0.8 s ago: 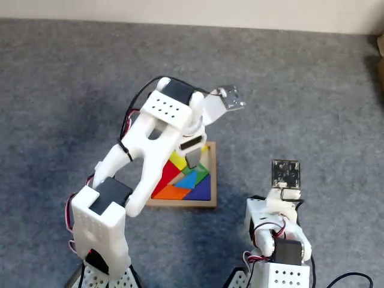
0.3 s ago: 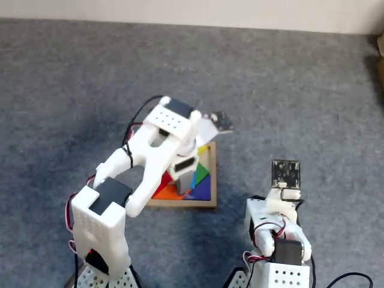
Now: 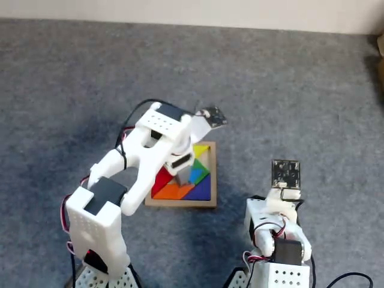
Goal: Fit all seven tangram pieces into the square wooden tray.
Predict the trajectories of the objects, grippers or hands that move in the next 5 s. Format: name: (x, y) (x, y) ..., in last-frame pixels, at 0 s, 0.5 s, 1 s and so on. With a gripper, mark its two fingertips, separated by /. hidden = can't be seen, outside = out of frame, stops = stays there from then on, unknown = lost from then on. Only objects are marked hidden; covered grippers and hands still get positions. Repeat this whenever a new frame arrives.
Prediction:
small light blue triangle: (193, 175) (199, 168) (201, 166) (203, 165) (206, 162) (209, 158) stops
left gripper: (180, 184)/(184, 185) (185, 171)/(189, 172) (191, 161)/(195, 162) (195, 161)/(199, 162) (198, 165)/(201, 166) (201, 157)/(205, 158) (203, 155)/(206, 155) (200, 159)/(204, 159) (183, 157)/(187, 158) (138, 168)/(143, 170) (108, 181)/(114, 183)

